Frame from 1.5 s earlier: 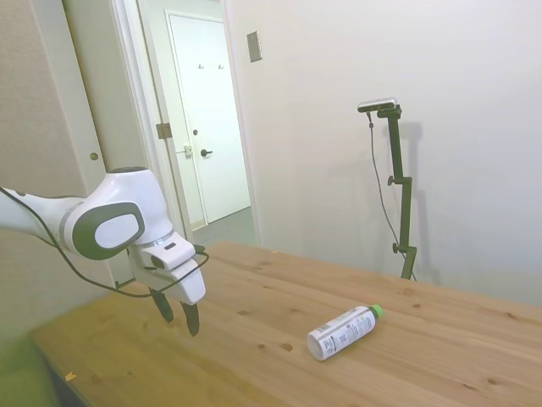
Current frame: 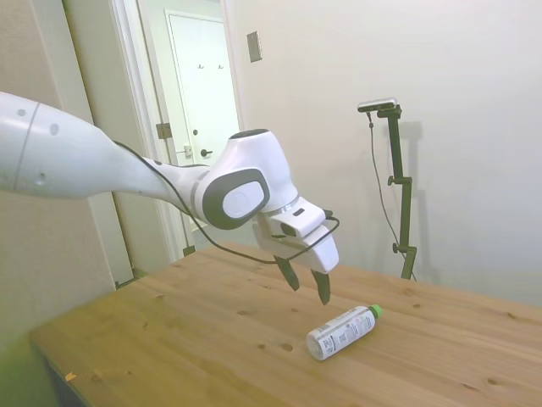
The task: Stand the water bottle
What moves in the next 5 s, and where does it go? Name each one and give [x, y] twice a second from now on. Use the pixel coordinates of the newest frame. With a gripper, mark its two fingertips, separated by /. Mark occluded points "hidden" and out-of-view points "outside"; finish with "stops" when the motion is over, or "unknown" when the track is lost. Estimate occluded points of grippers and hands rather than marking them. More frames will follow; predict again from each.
water bottle with green cap: [343, 332] [343, 332] [343, 332] [343, 332] [343, 332] [342, 333] [337, 328] [329, 292] [302, 265] stops
gripper: [337, 299]/[309, 286] [373, 297]/[345, 287] [385, 310]/[357, 299] [388, 318]/[361, 308] [391, 323]/[364, 312] [389, 324]/[367, 315] [377, 319]/[369, 316] [355, 255]/[349, 252] [316, 235]/[311, 233] [306, 229]/[303, 227] [311, 232]/[308, 230]

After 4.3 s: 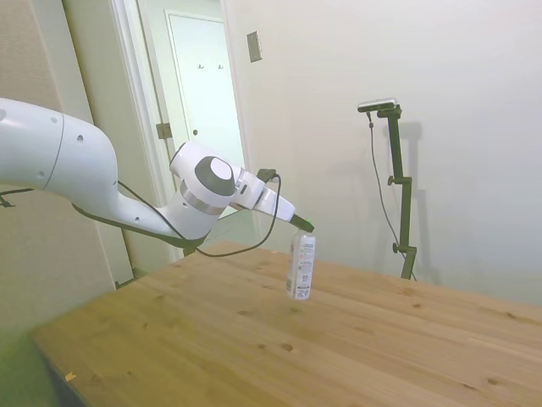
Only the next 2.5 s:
water bottle with green cap: [302, 262] [302, 260] [306, 265] [309, 269] stops
gripper: [311, 227]/[307, 226] [307, 230]/[305, 228] [311, 237]/[308, 235] [312, 237]/[307, 234] [307, 240]/[297, 234] [276, 266]/[260, 258]

